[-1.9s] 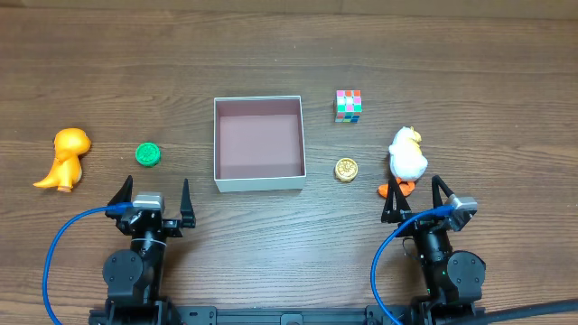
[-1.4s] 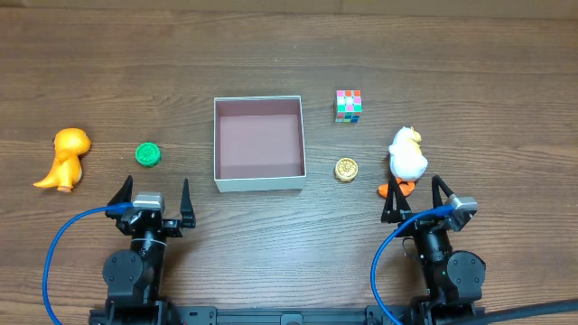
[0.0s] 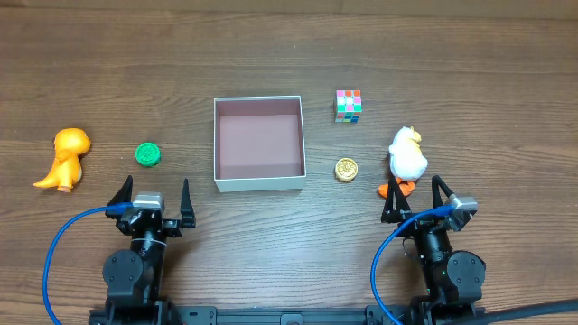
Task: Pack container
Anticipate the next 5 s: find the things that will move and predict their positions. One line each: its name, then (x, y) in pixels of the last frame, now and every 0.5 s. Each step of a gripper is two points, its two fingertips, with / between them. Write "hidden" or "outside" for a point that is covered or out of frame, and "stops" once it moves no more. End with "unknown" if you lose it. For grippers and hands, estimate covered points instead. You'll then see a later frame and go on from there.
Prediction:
robot's right gripper: (392, 180)/(434, 178) (392, 180)/(434, 178) (392, 180)/(434, 178) (392, 180)/(434, 178) (397, 178)/(439, 178) (406, 176)/(448, 180) (392, 179)/(433, 173) (409, 160)/(459, 160) (389, 141)/(434, 142) (383, 158)/(424, 163) (392, 150)/(433, 158)

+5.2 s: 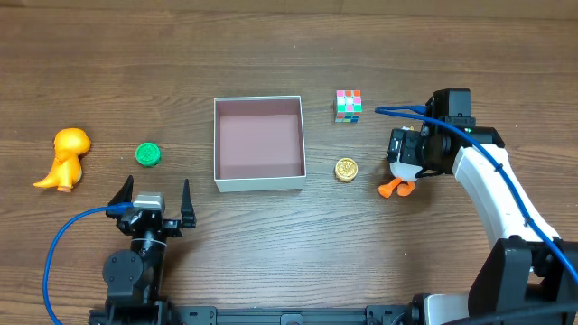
robot's right gripper: (392, 150)/(433, 156) (388, 157)/(429, 163) (388, 159)/(427, 165) (394, 123)/(435, 128) (347, 86)/(391, 82) (342, 105)/(383, 102) (338, 100)/(378, 102) (336, 103)/(375, 108) (331, 112)/(370, 113) (337, 112)/(367, 112) (336, 109)/(366, 108)

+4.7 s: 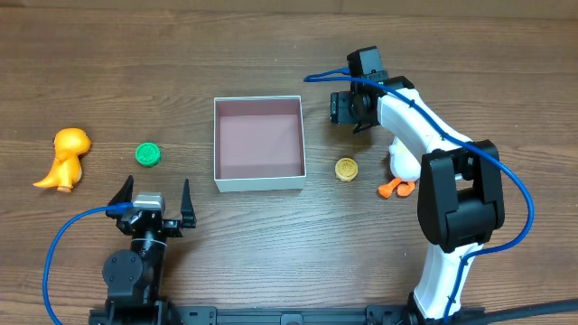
multicolored puzzle cube: hidden (349, 106) (349, 106) (350, 88) (326, 86) (304, 92) (288, 113) (277, 114) (280, 124) (283, 131) (284, 133)
robot's right gripper: (337, 112)/(367, 112) (337, 108)/(365, 107) (340, 107)/(362, 107) (344, 86)/(367, 85) (320, 61)/(346, 58) (294, 89)/(320, 87) (271, 114)/(296, 112) (266, 111)/(290, 109) (269, 122)/(292, 121) (267, 117)/(296, 115) (276, 110)/(291, 108)

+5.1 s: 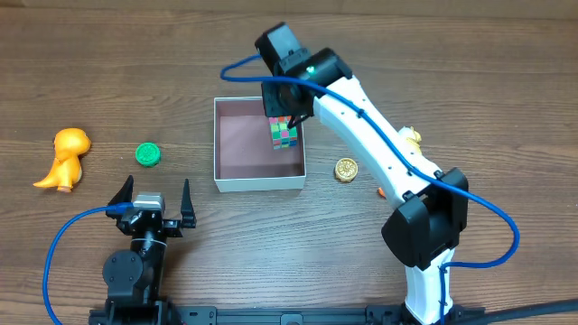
robot's right gripper: (279, 103)/(286, 102) (279, 121)/(279, 121) (283, 139)/(283, 139) (281, 138)/(281, 138) (283, 138)/(283, 138) (285, 143)/(285, 143) (283, 140)/(283, 140) (283, 136)/(283, 136) stops

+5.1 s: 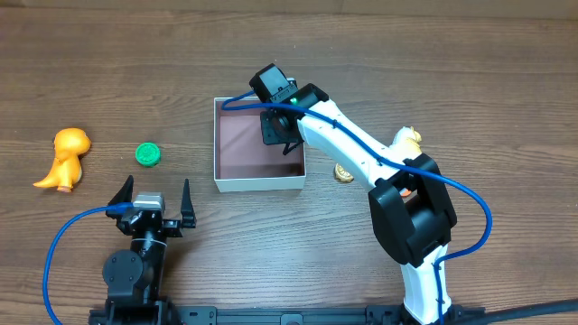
robot's right gripper: (282, 132)/(282, 132) (285, 136)/(285, 136) (280, 135)/(280, 135) (281, 143)/(281, 143) (279, 139)/(279, 139) (270, 119)/(270, 119) (261, 118)/(261, 118) (261, 124)/(261, 124) (266, 121)/(266, 121) stops

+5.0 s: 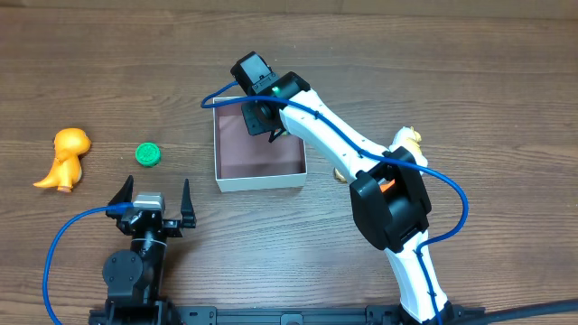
robot's right gripper: (265, 120)/(265, 120) (270, 119)/(270, 119) (271, 117)/(271, 117) (272, 115)/(272, 115) (274, 114)/(274, 114) (277, 112)/(277, 112) (274, 99)/(279, 98) (322, 54)/(359, 53) (414, 47)/(470, 63) (399, 126)/(445, 141) (386, 156)/(429, 168)

